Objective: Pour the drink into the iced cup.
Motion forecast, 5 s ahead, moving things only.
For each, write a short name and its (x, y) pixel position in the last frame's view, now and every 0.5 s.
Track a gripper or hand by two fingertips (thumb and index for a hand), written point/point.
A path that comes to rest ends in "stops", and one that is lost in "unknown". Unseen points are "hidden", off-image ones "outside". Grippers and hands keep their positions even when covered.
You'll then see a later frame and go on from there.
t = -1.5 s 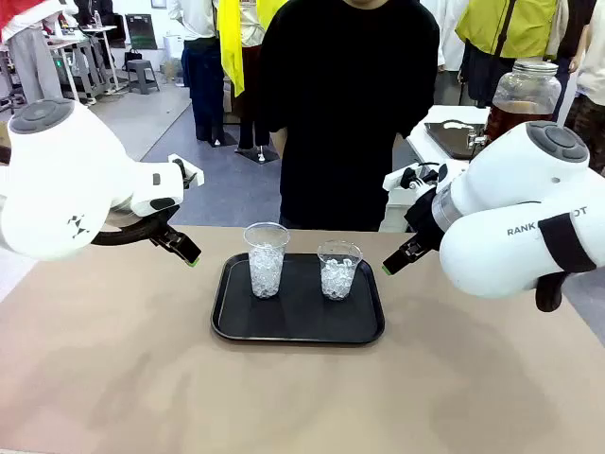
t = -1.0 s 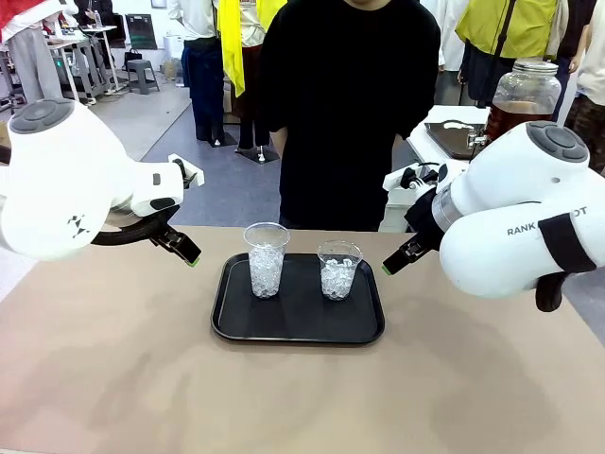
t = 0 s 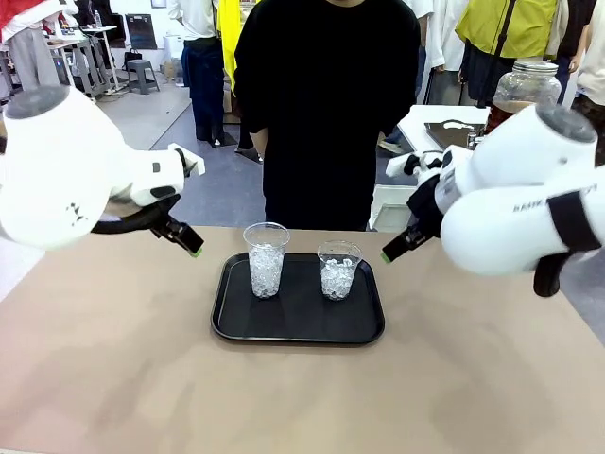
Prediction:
hand on the left: outside outside outside outside outside outside (271, 214)/(268, 217) (278, 221)/(273, 225) (268, 202)/(263, 207) (303, 181)/(312, 193) (333, 209)/(345, 232)
robot's left gripper: (196, 253)/(164, 233) (195, 200)/(160, 195) (178, 182)/(151, 193) (178, 183)/(149, 193) (173, 172)/(152, 195) (175, 165)/(162, 196) (169, 153)/(164, 191) (161, 144)/(160, 185) stops
robot's right gripper: (417, 241)/(385, 258) (435, 197)/(404, 198) (448, 203)/(426, 188) (449, 205)/(427, 190) (436, 222)/(420, 193) (435, 219)/(429, 180) (434, 203)/(435, 160) (433, 191)/(437, 147) stops

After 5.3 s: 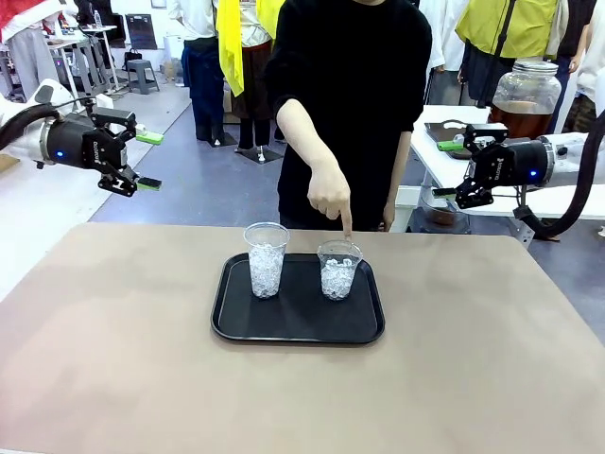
robot's right gripper: (433, 193)/(437, 148) (433, 193)/(437, 149) (436, 198)/(449, 170) (434, 210)/(447, 192) (433, 206)/(447, 193) (425, 218)/(441, 233) (412, 230)/(418, 251) (411, 230)/(416, 252) (403, 233)/(409, 256) (385, 244)/(392, 266) (367, 253)/(374, 275)

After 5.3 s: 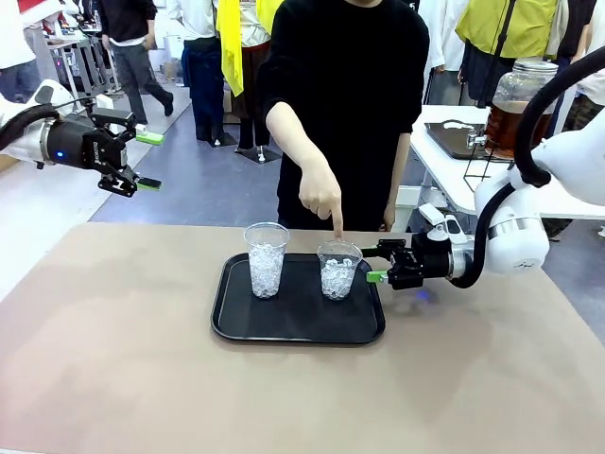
short clear plastic cup with ice: (338, 270) (338, 270) (338, 270) (334, 270) (333, 270) (332, 269) (330, 252) (329, 212) (329, 194) stops
hand on the left: (327, 215)/(338, 239) (305, 170)/(300, 177) (278, 207)/(273, 212) (275, 214)/(271, 219) (277, 217)/(272, 221) (277, 217)/(271, 222) (277, 217)/(271, 222) (278, 217)/(273, 222) (280, 218)/(274, 223) (284, 214)/(277, 224) (315, 162)/(297, 174)
robot's right gripper: (360, 255)/(367, 276) (352, 259)/(360, 281) (346, 262)/(353, 286) (337, 263)/(343, 287) (330, 260)/(332, 283) (323, 262)/(325, 281) (322, 261)/(323, 276) (321, 215)/(323, 228) (320, 186)/(323, 197) stops

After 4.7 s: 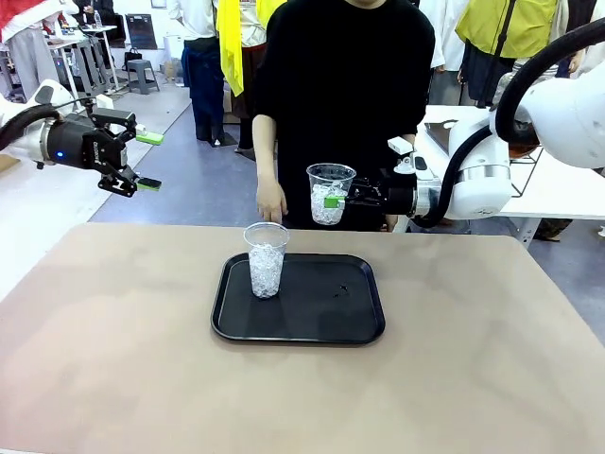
short clear plastic cup with ice: (329, 194) (329, 194) (329, 194) (329, 194) (330, 194) (333, 193) (335, 193) (332, 191) (330, 190) (328, 190) (348, 185)
hand on the left: (285, 212)/(279, 224) (335, 129)/(309, 140) (361, 168)/(325, 160) (358, 170)/(322, 169) (354, 172)/(318, 179) (356, 173)/(321, 182) (357, 173)/(323, 182) (354, 170)/(320, 179) (352, 168)/(319, 178) (349, 169)/(317, 178) (365, 167)/(346, 176)
hand on the right: (387, 227)/(390, 232) (387, 227)/(390, 232) (387, 226)/(390, 232) (386, 225)/(390, 231) (386, 224)/(389, 231) (384, 224)/(387, 230) (382, 223)/(385, 230) (382, 223)/(384, 230) (383, 222)/(385, 230) (382, 221)/(383, 229) (383, 211)/(384, 219)
robot's right gripper: (321, 190)/(323, 201) (321, 190)/(323, 201) (321, 190)/(323, 201) (321, 190)/(323, 201) (321, 190)/(323, 201) (321, 190)/(323, 201) (342, 186)/(346, 201) (388, 200)/(396, 218) (408, 206)/(418, 226) stops

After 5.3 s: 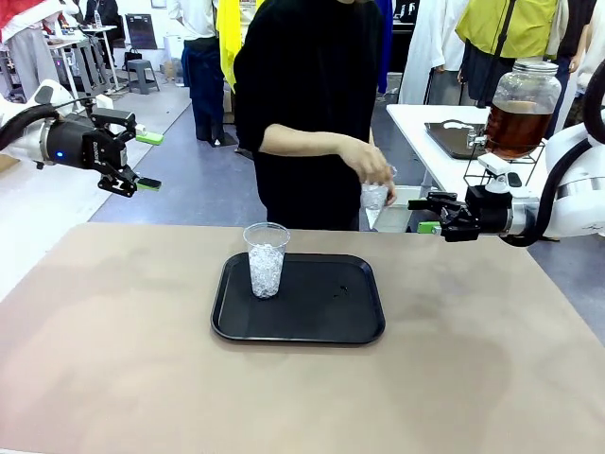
short clear plastic cup with ice: (377, 186) (423, 163) (444, 165) (450, 165) (456, 165) (461, 165) (462, 164) (462, 163) (462, 162) (461, 162) (455, 161)
hand on the left: (390, 173)/(383, 182) (441, 147)/(436, 155) (468, 147)/(468, 158) (473, 141)/(475, 148) (479, 136)/(482, 138) (484, 131)/(490, 129) (484, 131)/(490, 129) (485, 131)/(490, 130) (483, 130)/(488, 128) (481, 129)/(486, 126) (481, 121)/(485, 124)
hand on the right: (388, 197)/(388, 205) (413, 151)/(408, 159) (442, 162)/(452, 156) (445, 162)/(456, 156) (448, 162)/(459, 155) (451, 162)/(463, 155) (451, 161)/(464, 154) (452, 160)/(464, 153) (451, 159)/(464, 152) (451, 159)/(464, 151) (446, 158)/(459, 151)

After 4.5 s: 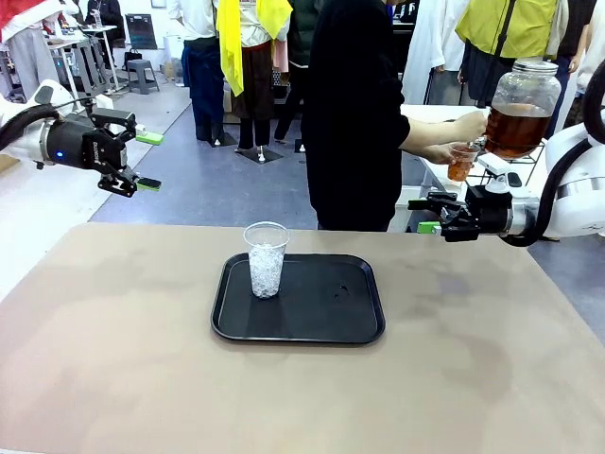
short clear plastic cup with ice: (461, 162) (455, 161) (449, 161) (447, 143) (457, 116) (461, 118) (464, 126) stops
hand on the left: (481, 129)/(486, 126) (481, 121)/(485, 124) (481, 113)/(485, 122) (454, 142)/(457, 152) (416, 183)/(416, 195) (401, 196)/(399, 209) (391, 203)/(388, 216) (382, 212)/(377, 223) (372, 220)/(366, 230) (353, 226)/(347, 235) (301, 222)/(295, 230)
hand on the right: (451, 159)/(464, 151) (446, 158)/(459, 151) (441, 157)/(453, 151) (441, 140)/(452, 133) (458, 114)/(464, 107) (464, 115)/(469, 109) (467, 122)/(472, 117) outside outside outside outside

